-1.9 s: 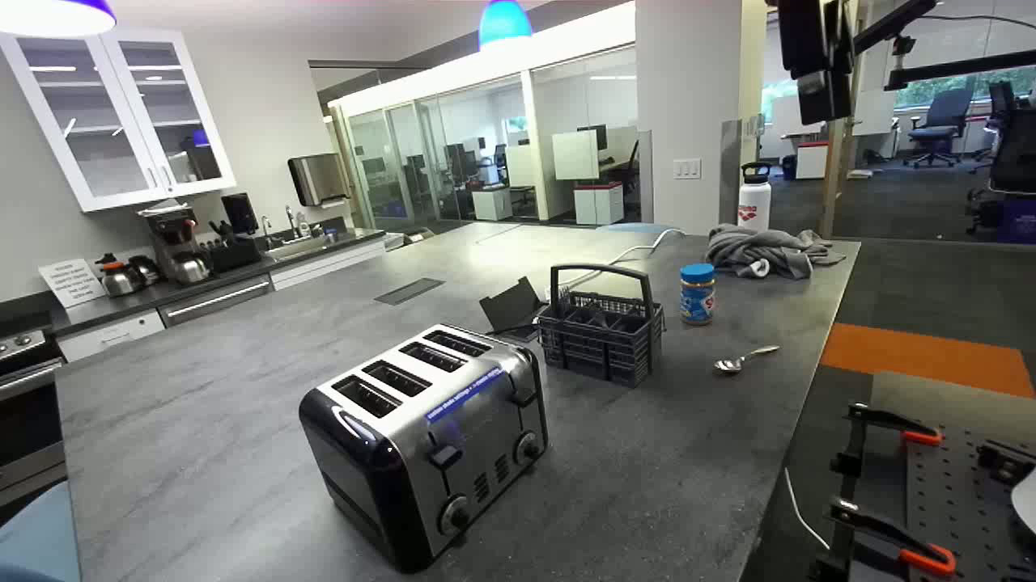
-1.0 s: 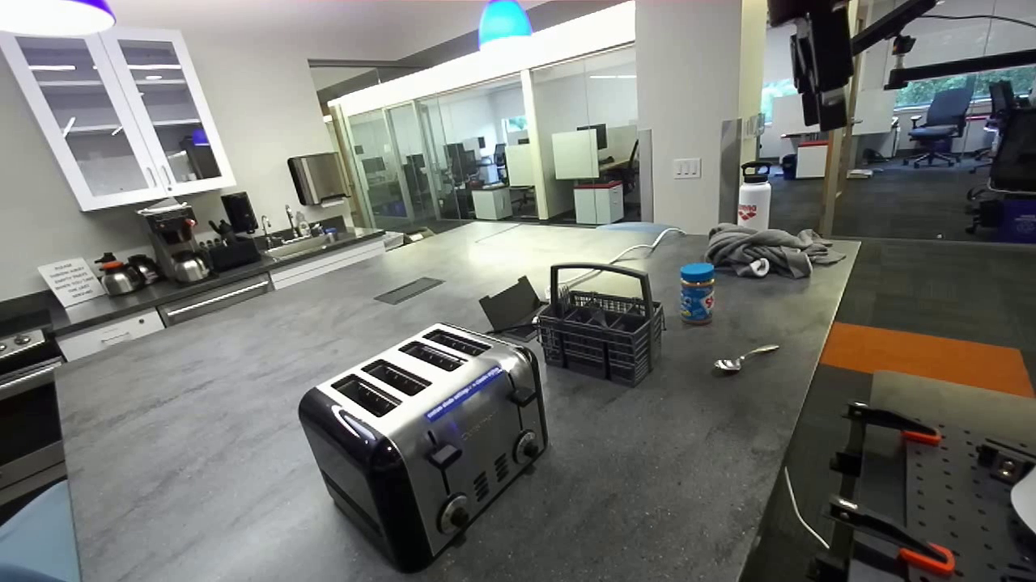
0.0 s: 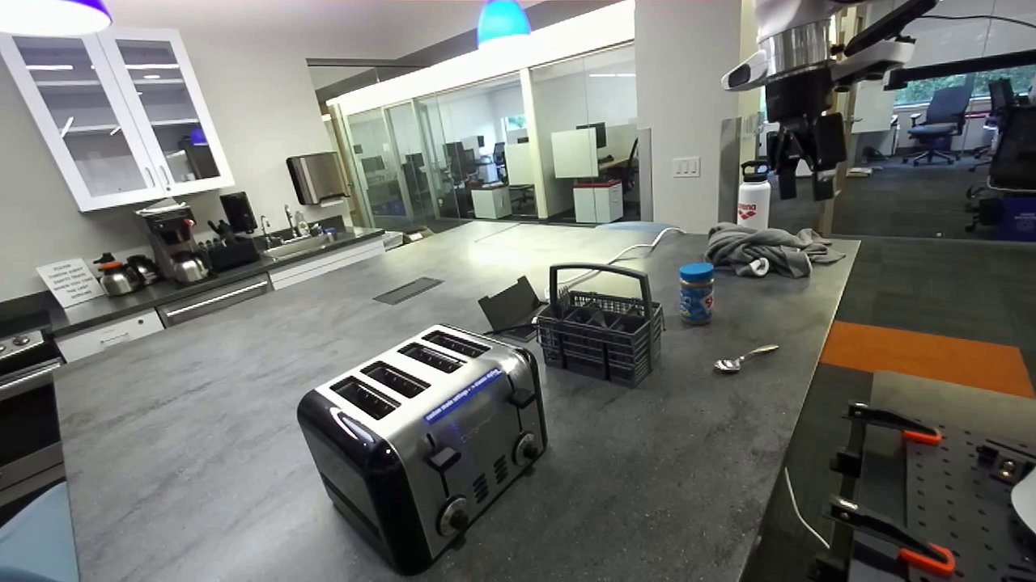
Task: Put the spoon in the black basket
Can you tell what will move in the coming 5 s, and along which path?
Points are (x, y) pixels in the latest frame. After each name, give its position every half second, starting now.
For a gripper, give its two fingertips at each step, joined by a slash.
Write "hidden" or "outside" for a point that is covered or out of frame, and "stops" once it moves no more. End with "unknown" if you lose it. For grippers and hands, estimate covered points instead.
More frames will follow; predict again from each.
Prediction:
gripper: (785, 200)/(818, 201) (781, 218)/(828, 225) (766, 256)/(817, 271) (759, 285)/(807, 298) (756, 288)/(805, 300) (750, 301)/(797, 313) (745, 320)/(790, 333) (732, 327)/(774, 344) (730, 338)/(770, 354) (739, 351)/(757, 359) (742, 349)/(745, 351)

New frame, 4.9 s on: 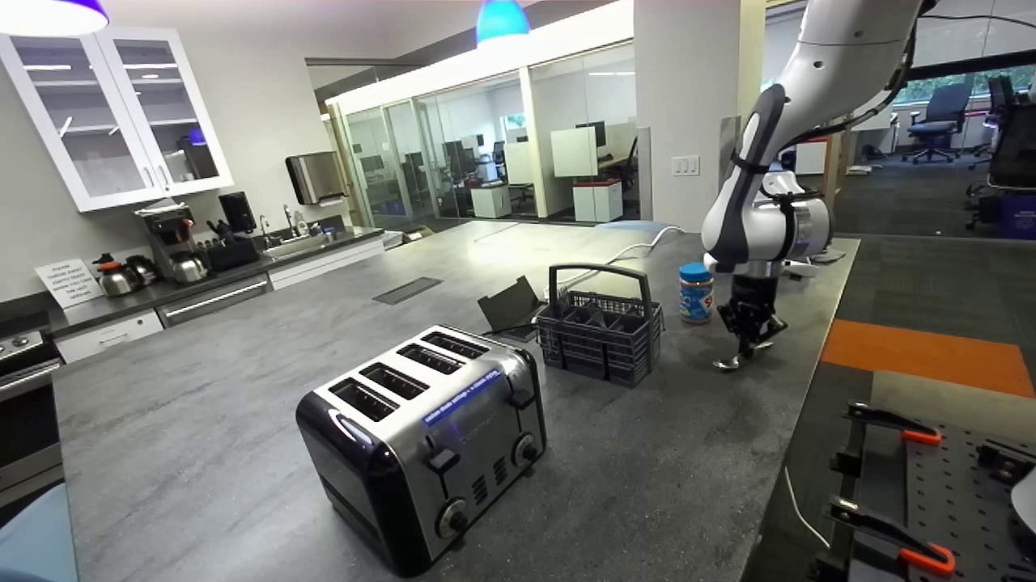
metal spoon: (743, 356) (724, 310) (704, 265) (689, 231) (680, 222) (672, 213) (658, 218) (639, 235) (630, 251) (625, 267) (623, 276)
gripper: (744, 354)/(747, 355) (728, 311)/(730, 312) (701, 258)/(703, 259) (686, 236)/(688, 237) (677, 241)/(680, 241) (672, 211)/(675, 212) (650, 213)/(652, 213) (627, 232)/(629, 233) (628, 237)/(630, 237) (619, 261)/(622, 261) (616, 269)/(619, 270)

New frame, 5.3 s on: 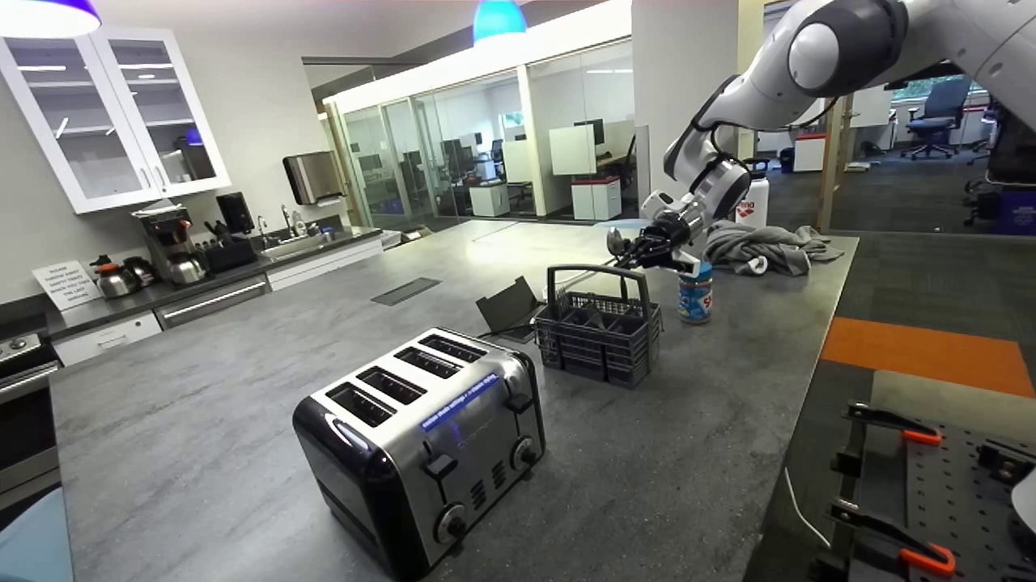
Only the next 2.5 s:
metal spoon: (622, 276) (620, 291) (615, 303) (605, 323) stops
gripper: (616, 272)/(618, 273) (616, 284)/(618, 285) (609, 286)/(618, 289) (599, 273)/(626, 282) (592, 224)/(625, 237) (604, 176)/(645, 188)

